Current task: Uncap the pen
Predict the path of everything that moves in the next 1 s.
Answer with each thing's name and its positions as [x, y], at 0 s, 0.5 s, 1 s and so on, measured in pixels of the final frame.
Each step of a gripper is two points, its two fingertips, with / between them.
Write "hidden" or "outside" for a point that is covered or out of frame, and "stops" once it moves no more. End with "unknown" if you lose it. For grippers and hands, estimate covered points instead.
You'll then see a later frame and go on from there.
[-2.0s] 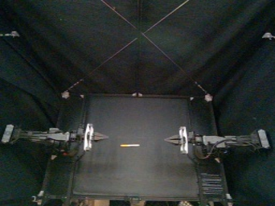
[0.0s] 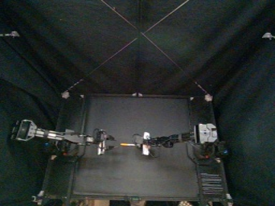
left gripper: [116, 140]/[116, 147] [125, 138]/[124, 146] [128, 139]/[128, 142]

